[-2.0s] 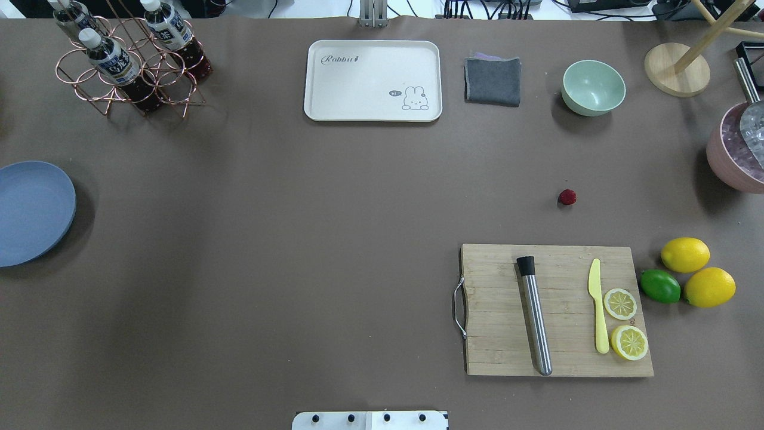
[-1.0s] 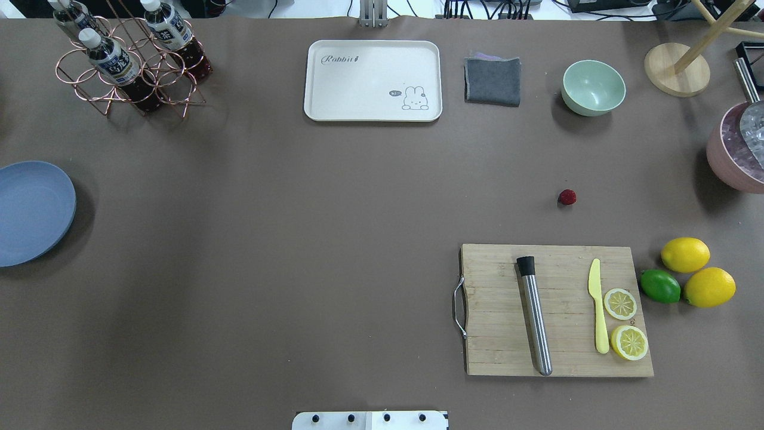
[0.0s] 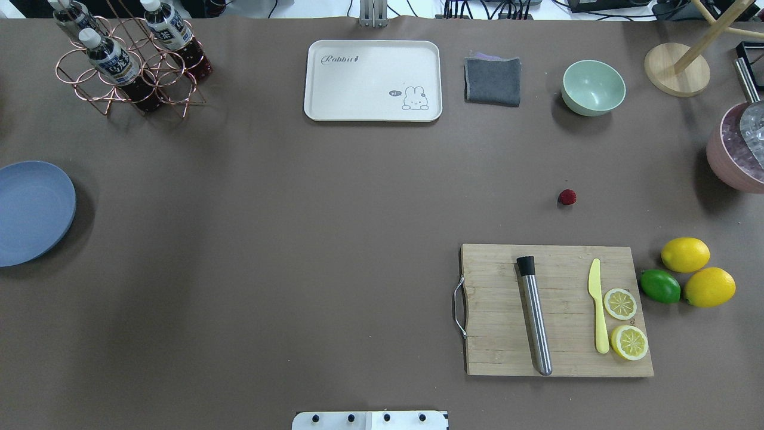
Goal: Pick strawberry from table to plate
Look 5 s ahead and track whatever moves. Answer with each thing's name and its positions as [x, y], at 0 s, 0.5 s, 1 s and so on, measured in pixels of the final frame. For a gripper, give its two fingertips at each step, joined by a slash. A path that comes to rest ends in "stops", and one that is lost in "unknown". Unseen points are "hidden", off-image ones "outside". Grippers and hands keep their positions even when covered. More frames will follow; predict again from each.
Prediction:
robot's right gripper: outside outside outside outside outside outside [763, 144]/outside [709, 143]/[756, 151] [691, 139]/[738, 148] [680, 138]/[726, 146] [668, 136]/[714, 144]

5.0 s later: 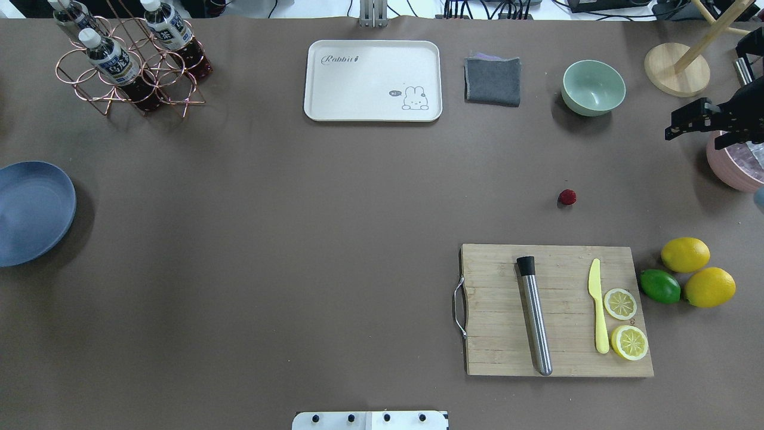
blue plate: [14, 214] [49, 209] [88, 182] [171, 183] [265, 197] [346, 226] [382, 243] [384, 246] stops
red strawberry: [567, 197] [567, 197] [567, 197] [567, 197] [567, 197] [567, 197] [567, 197] [567, 197] [567, 197] [559, 190] [531, 187]
robot's left gripper: outside outside [42, 179]/[43, 179] [116, 174]/[117, 173] [216, 207]/[218, 206] [297, 241]/[299, 240] [331, 261]/[333, 260] [333, 263]/[335, 262] [331, 264]/[334, 263] [312, 264]/[345, 247] [291, 242]/[327, 227]
robot's right gripper: [667, 136]/[714, 145] [657, 141]/[704, 149] [655, 139]/[701, 148] [644, 147]/[690, 154] [598, 156]/[643, 163] [562, 167]/[606, 173] [551, 179]/[596, 184] [548, 187]/[591, 192] [547, 193]/[588, 197] [552, 194]/[566, 196] [531, 170]/[545, 173]

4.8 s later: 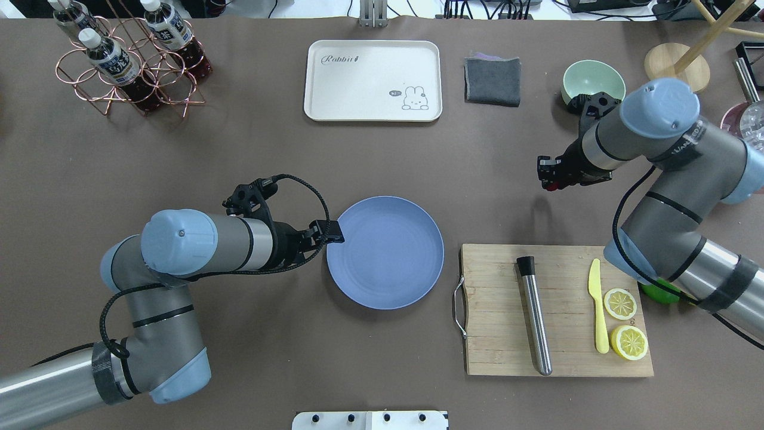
red strawberry: [552, 183] [508, 192] [465, 200] hidden hidden hidden hidden [388, 254] stops
robot's left gripper: [307, 257]/[343, 239] [256, 219]/[295, 215] [189, 168]/[229, 171] [111, 136]/[149, 143] [44, 132]/[83, 143] outside/[29, 138] outside/[15, 134] outside/[10, 132] outside outside outside
robot's right gripper: [543, 183]/[556, 185] [516, 167]/[531, 169] [461, 195]/[476, 197] [410, 228]/[425, 230] [398, 247]/[412, 249] [383, 258]/[398, 260] [377, 255]/[392, 257] [376, 241]/[421, 248] [481, 192]/[535, 197] [674, 150]/[727, 143] outside

